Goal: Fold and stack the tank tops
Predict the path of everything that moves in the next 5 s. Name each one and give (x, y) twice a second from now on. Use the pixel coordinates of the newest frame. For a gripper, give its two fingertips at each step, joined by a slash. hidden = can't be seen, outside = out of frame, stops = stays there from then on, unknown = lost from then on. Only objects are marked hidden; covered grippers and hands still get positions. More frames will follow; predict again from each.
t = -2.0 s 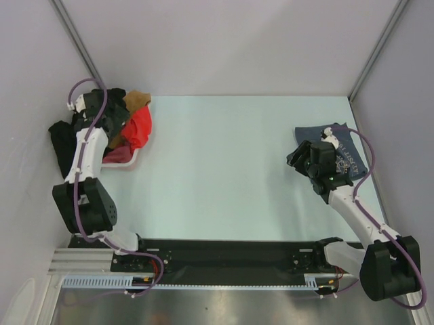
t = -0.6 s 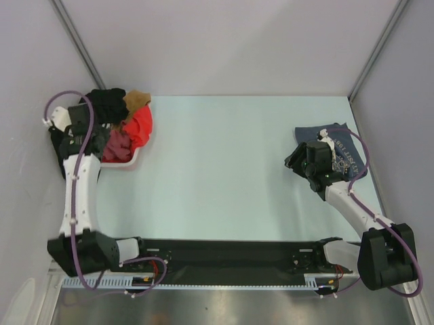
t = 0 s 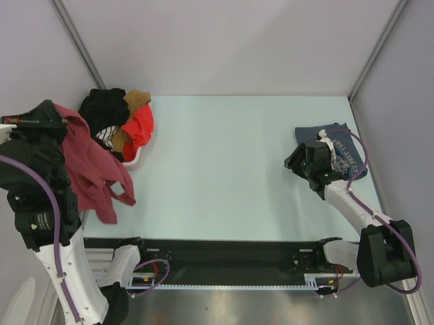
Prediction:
maroon tank top: (88, 166) (160, 162) (232, 158) (203, 172) (203, 153) (203, 152) (202, 154) (200, 155) (208, 160) (225, 172) (233, 177)
robot's left gripper: (48, 98)/(48, 98) (116, 94)/(116, 94) (205, 124)/(205, 124) (202, 102)/(202, 102) (237, 140)/(262, 138) (170, 158)/(188, 148) (139, 165)/(158, 152) (120, 170)/(141, 154) (127, 171)/(148, 157) (154, 184)/(172, 173) (176, 188)/(195, 181)
robot's right gripper: (286, 161)/(296, 167) (285, 161)/(296, 167) (275, 158)/(284, 161) (276, 157)/(285, 160) (278, 157)/(287, 160) (227, 159)/(234, 159) (186, 154)/(195, 151) (181, 170)/(186, 166) (211, 187)/(211, 187) (281, 186)/(283, 187) (263, 188)/(271, 188)

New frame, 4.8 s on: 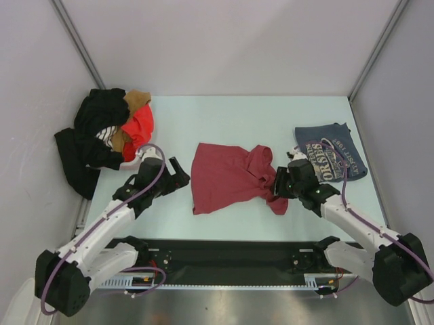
robot's left gripper: (169, 186)/(188, 177) (180, 197)/(199, 192) (190, 202)/(205, 200) (193, 204)/(204, 202) (198, 203)/(198, 203) (170, 172)/(170, 172) (177, 182)/(177, 182) (177, 181)/(177, 181) (177, 180)/(177, 180) (174, 173)/(174, 173) (127, 151)/(127, 151)
robot's right gripper: (271, 188)/(280, 189) (260, 198)/(271, 196) (269, 199)/(277, 198) (279, 194)/(279, 194) (287, 189)/(287, 189) (310, 175)/(310, 175) (282, 176)/(288, 178) (250, 206)/(258, 206) (238, 206)/(246, 206) (248, 189)/(248, 189) (274, 161)/(274, 161)

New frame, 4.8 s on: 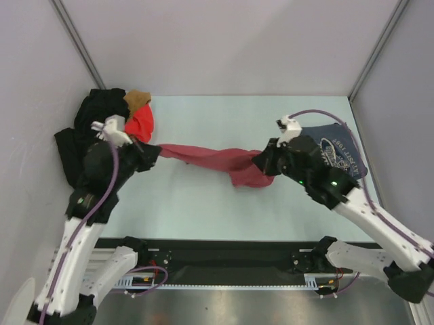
maroon tank top: (227, 163) (226, 181) (225, 191) (224, 169) (224, 163) stops
robot's left gripper: (160, 147)/(160, 147) (122, 156)/(122, 156) (170, 158)/(170, 158) (180, 134)/(180, 134) (170, 129)/(186, 119) (173, 184)/(191, 177) (176, 202)/(193, 195) (185, 206)/(197, 202) (193, 205)/(193, 205) (191, 207)/(191, 207) (190, 203)/(190, 203)
robot's right gripper: (253, 159)/(253, 159) (281, 160)/(281, 160) (264, 149)/(264, 149) (251, 125)/(251, 125) (261, 126)/(268, 129) (273, 172)/(294, 179) (273, 183)/(290, 190) (290, 175)/(290, 175) (284, 164)/(292, 167) (264, 187)/(273, 189) (273, 184)/(273, 184)

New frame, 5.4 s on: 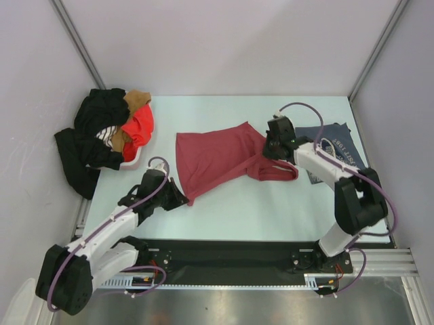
maroon tank top: (224, 158) (224, 158) (224, 158) (224, 158) (227, 152) (223, 150) (221, 163) (225, 169) (223, 163) (221, 165) (223, 186)
robot's left gripper: (188, 201)/(188, 201) (184, 193)/(184, 193) (184, 192)/(184, 192) (183, 192)/(183, 192) (181, 176)/(181, 176) (173, 154)/(173, 154) (130, 129)/(130, 129) (169, 128)/(169, 128) (175, 126)/(175, 126) (143, 119)/(143, 119) (150, 134)/(150, 134)
robot's right gripper: (265, 155)/(265, 155) (260, 159)/(264, 160) (252, 168)/(258, 169) (252, 172)/(252, 172) (267, 148)/(267, 148) (276, 138)/(276, 138) (295, 122)/(295, 122) (266, 114)/(266, 114) (258, 121)/(258, 121) (279, 117)/(279, 117) (281, 129)/(281, 129)

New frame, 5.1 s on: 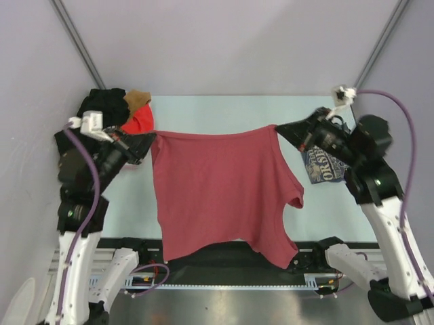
maroon tank top: (223, 190) (226, 182) (224, 170) (225, 174) (226, 177) stops
robot's left gripper: (155, 132)/(155, 132) (181, 147)/(181, 147) (181, 133)/(181, 133) (180, 149)/(180, 149) (182, 156)/(182, 156) (181, 167)/(182, 167) (177, 172)/(182, 171) (170, 169)/(179, 167) (174, 167)/(186, 162) (181, 164)/(188, 161) (183, 163)/(183, 163)
robot's right gripper: (275, 126)/(275, 126) (254, 137)/(254, 137) (252, 124)/(252, 124) (255, 143)/(255, 143) (256, 158)/(256, 158) (259, 160)/(259, 160) (261, 162)/(261, 162) (262, 164)/(263, 165) (259, 160)/(265, 163) (255, 158)/(260, 161) (256, 163)/(256, 163)

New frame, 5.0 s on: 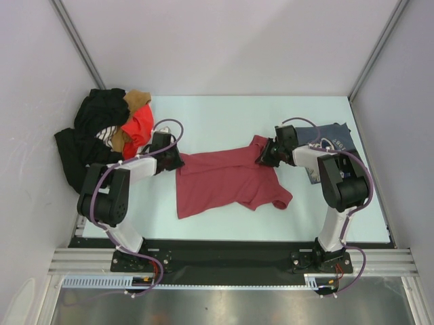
robot's left gripper: (183, 164)/(183, 164) (180, 160)/(180, 160) (177, 168)/(185, 165) (169, 177)/(182, 172) (173, 203)/(187, 199) (178, 209)/(191, 204) (180, 213)/(191, 209) (183, 225)/(190, 221) (192, 221)/(192, 221) (185, 224)/(185, 224) (191, 225)/(191, 225)
robot's right gripper: (256, 162)/(256, 162) (255, 164)/(255, 164) (253, 166)/(257, 168) (259, 174)/(267, 177) (254, 207)/(265, 209) (256, 209)/(256, 209) (266, 208)/(266, 208) (266, 208)/(266, 208) (266, 207)/(266, 207) (273, 210)/(273, 210) (270, 203)/(270, 203)

